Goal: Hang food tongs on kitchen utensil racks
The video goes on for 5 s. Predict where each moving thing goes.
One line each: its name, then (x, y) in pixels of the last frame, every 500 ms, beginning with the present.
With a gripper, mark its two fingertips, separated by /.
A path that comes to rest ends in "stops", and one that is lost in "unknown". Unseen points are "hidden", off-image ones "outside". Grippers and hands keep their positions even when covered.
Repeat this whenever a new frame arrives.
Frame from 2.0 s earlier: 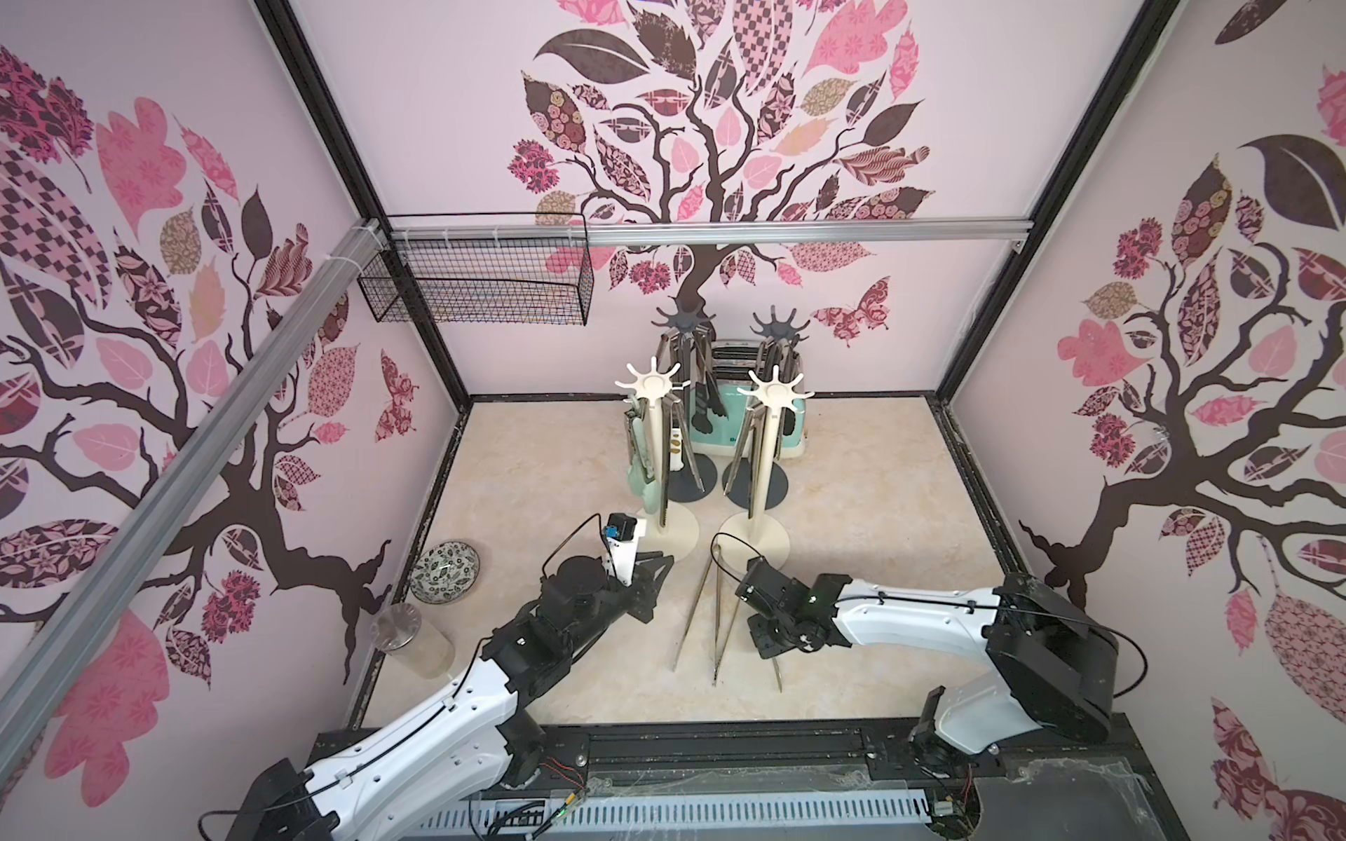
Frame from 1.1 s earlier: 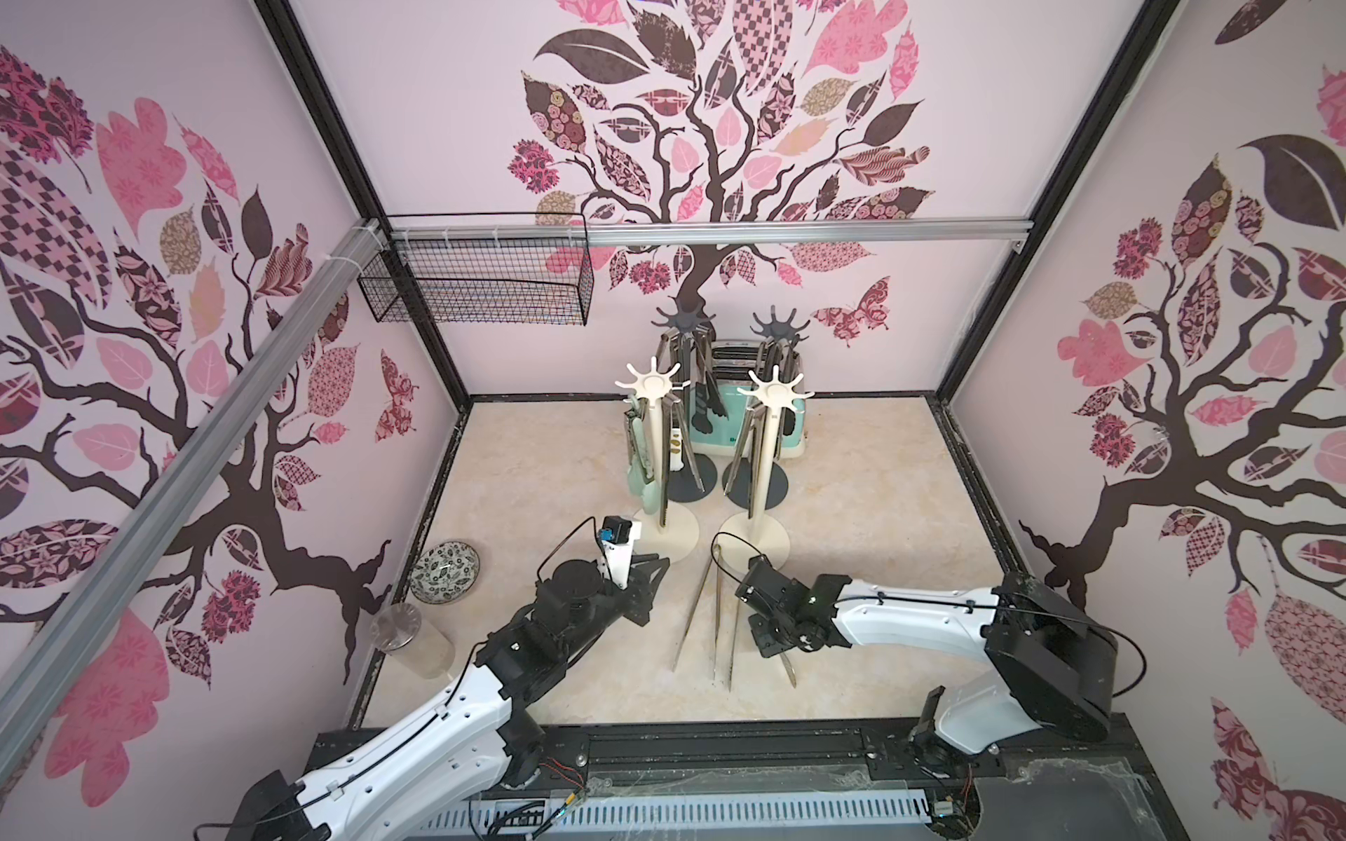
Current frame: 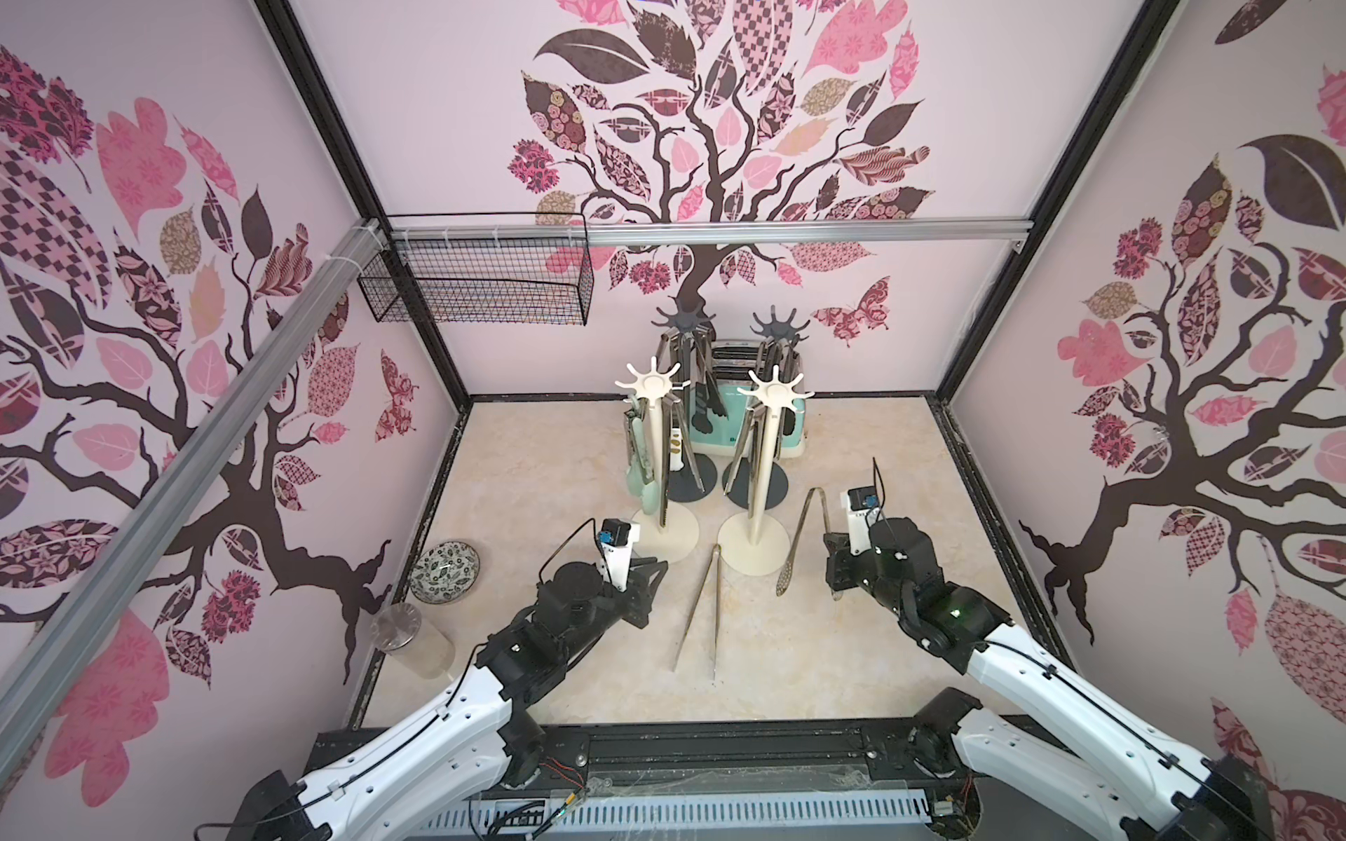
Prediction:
short steel tongs: (812, 542) (814, 500) (810, 476) (800, 456) (795, 454) stops
robot's left gripper: (658, 562)/(667, 566) (660, 566)/(669, 570) (667, 565)/(676, 570) (668, 566)/(677, 571) (668, 566)/(676, 571) (668, 566)/(676, 571) (668, 566)/(677, 571) (668, 567)/(677, 572) (669, 568)/(678, 574) (673, 581)/(682, 587) (690, 594)/(699, 601)
robot's right gripper: (826, 536)/(827, 536) (831, 490)/(832, 489) (826, 458)/(827, 458) (812, 439)/(813, 438) (807, 439)/(808, 438) (805, 448)/(806, 447) (804, 449)/(805, 449) (801, 451)/(804, 449) (798, 460)/(807, 455) (803, 472)/(824, 461) (820, 507)/(843, 499)

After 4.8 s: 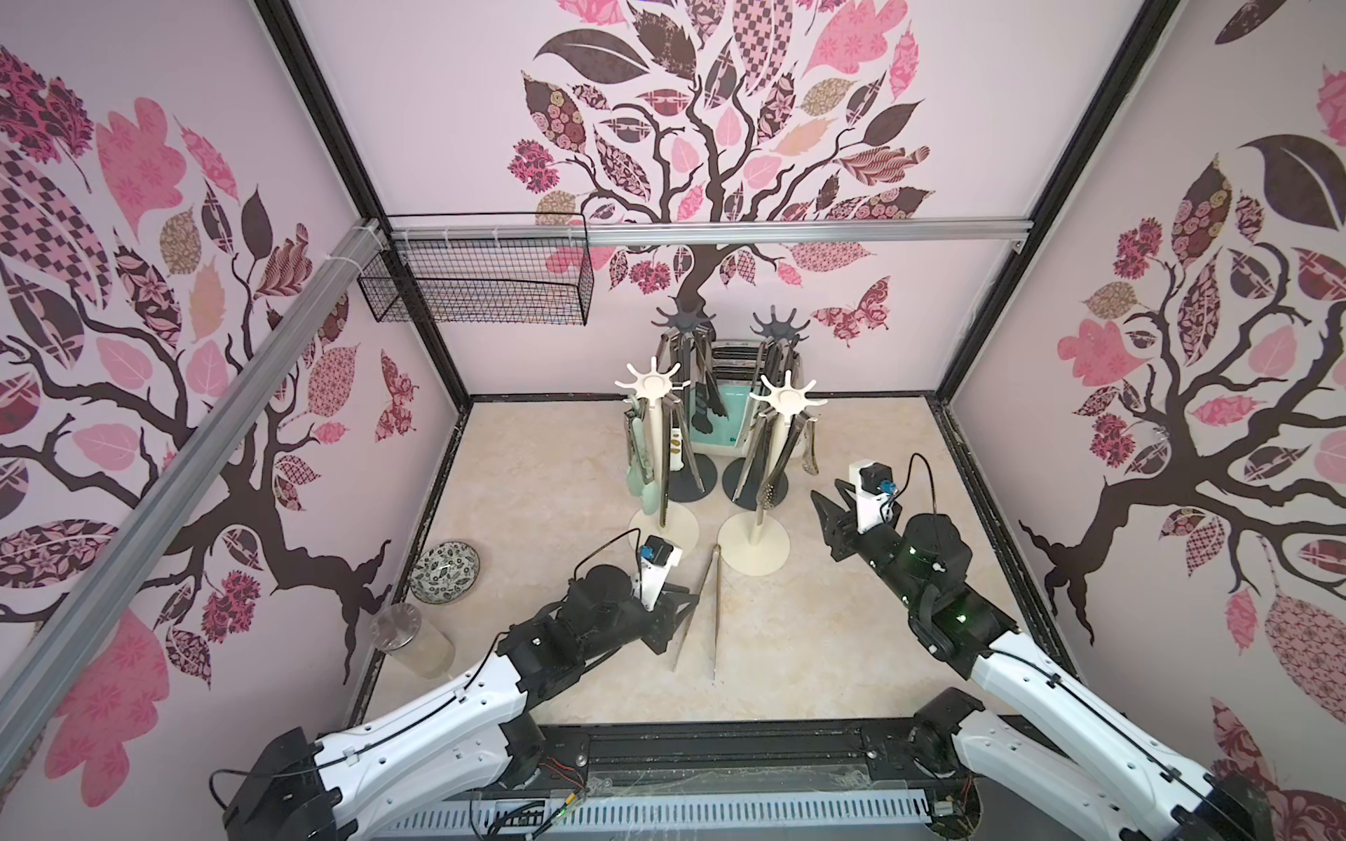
long steel tongs: (704, 612) (704, 612) (704, 612) (704, 612) (702, 612) (698, 612) (683, 612) (681, 593) (701, 565) (726, 536) (751, 507)
robot's left gripper: (689, 593)/(698, 600) (692, 600)/(701, 605) (690, 619)/(698, 622) (689, 612)/(696, 615) (687, 615)/(694, 618) (685, 613)/(688, 614) (668, 617)/(670, 618) (668, 597)/(671, 598) (684, 565)/(687, 567) (716, 526)/(719, 528) (740, 510)/(742, 511)
robot's right gripper: (813, 492)/(835, 483) (828, 523)/(852, 518) (828, 532)/(853, 529) stops

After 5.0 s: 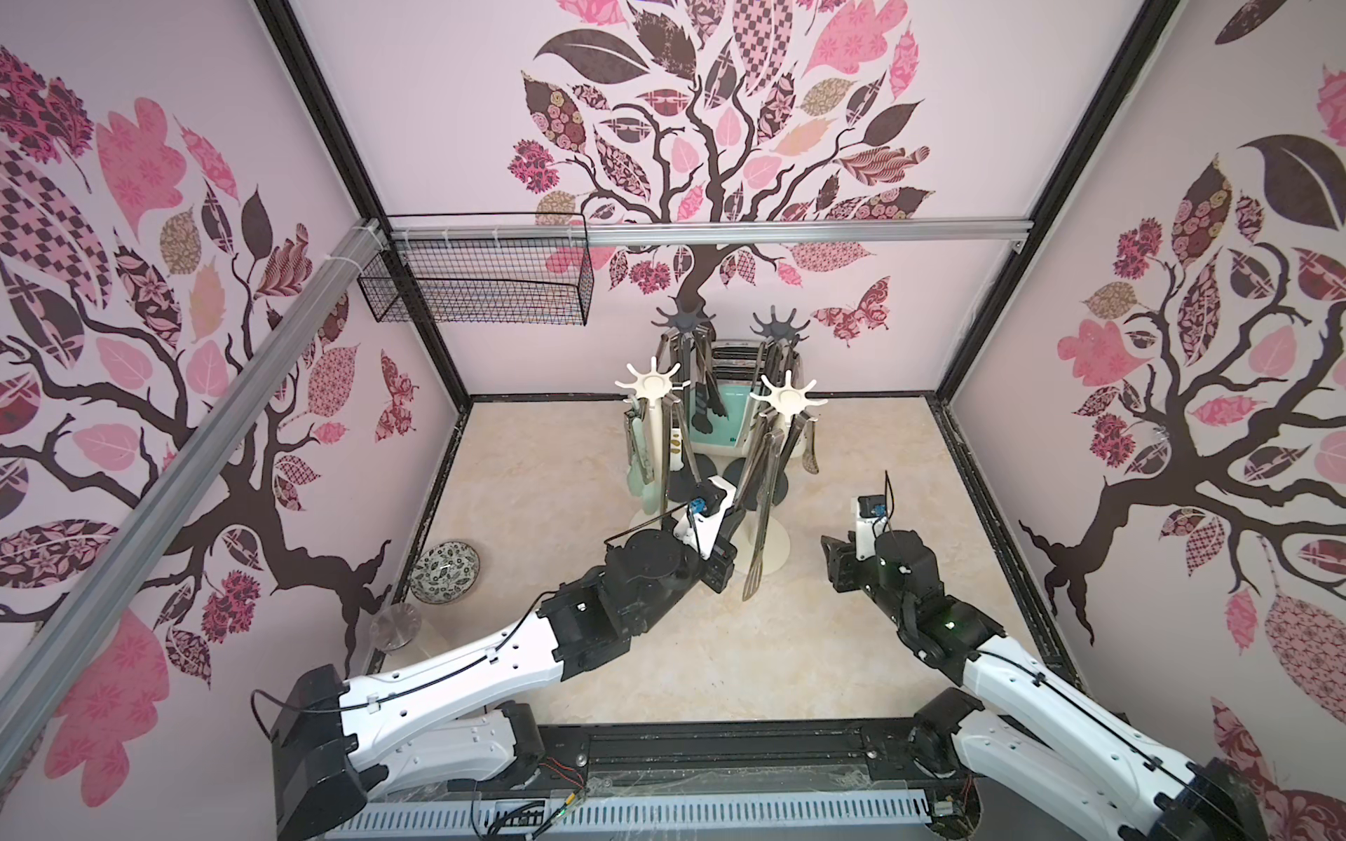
long steel tongs: (751, 507) (758, 499) (765, 492) (767, 490) stops
robot's left gripper: (740, 509)/(742, 511) (749, 495)/(752, 497) (751, 494)/(754, 495) (751, 493)/(754, 495) (749, 489)/(751, 491) (748, 491)/(751, 493) (748, 493)/(751, 494) (748, 493)/(751, 495) (746, 501)/(753, 504) (743, 507)/(754, 513) (712, 513)/(729, 521)

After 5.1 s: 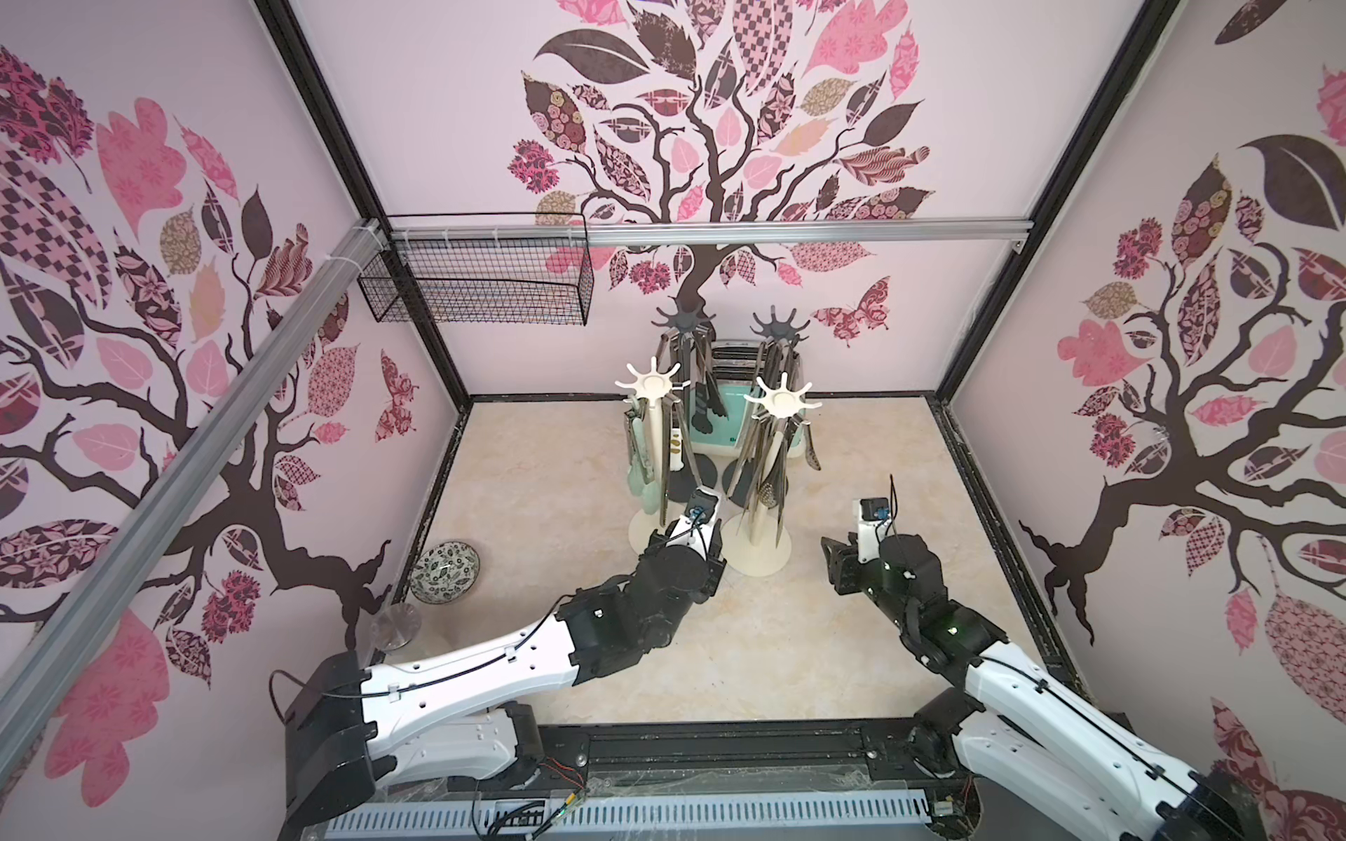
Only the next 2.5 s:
robot's left gripper: (699, 514)/(717, 521) (509, 473)/(535, 466) (475, 521)/(507, 506) (512, 511)/(561, 505) stops
robot's right gripper: (823, 540)/(849, 536) (849, 531)/(878, 532) (871, 520)/(901, 524) (861, 510)/(890, 511) (856, 498)/(904, 502) (856, 498)/(904, 502)

